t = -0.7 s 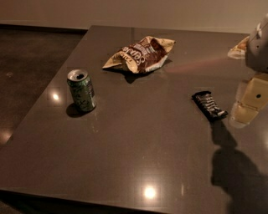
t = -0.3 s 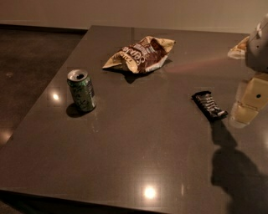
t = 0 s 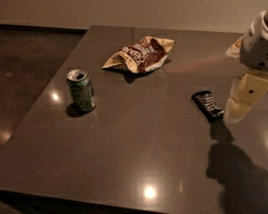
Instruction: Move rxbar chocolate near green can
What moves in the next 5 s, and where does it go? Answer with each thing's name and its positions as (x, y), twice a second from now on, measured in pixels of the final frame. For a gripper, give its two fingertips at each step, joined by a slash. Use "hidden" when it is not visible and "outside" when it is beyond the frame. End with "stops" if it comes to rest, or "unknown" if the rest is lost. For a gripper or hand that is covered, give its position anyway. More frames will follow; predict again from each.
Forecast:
black rxbar chocolate bar: (209, 106) (209, 106) (209, 106) (209, 106) (209, 106) (209, 106) (209, 106) (207, 105) (198, 103) (184, 102) (158, 107)
robot gripper: (229, 120)/(228, 53) (214, 112)/(231, 58) (203, 112)/(229, 66) (196, 115)/(226, 75) (191, 118)/(223, 82) (193, 117)/(221, 86) (195, 117)/(219, 90) (195, 114)/(214, 94) (191, 109)/(203, 96) (180, 106)/(187, 99) (154, 111)/(160, 104)

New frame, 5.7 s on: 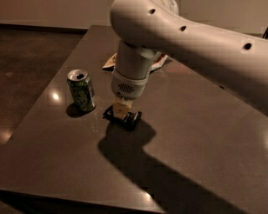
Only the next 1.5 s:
black rxbar chocolate bar: (122, 117) (110, 116) (106, 116) (106, 117)
robot gripper: (119, 119)/(124, 112) (106, 118)/(111, 111) (102, 118)/(107, 110) (102, 119)/(108, 110)

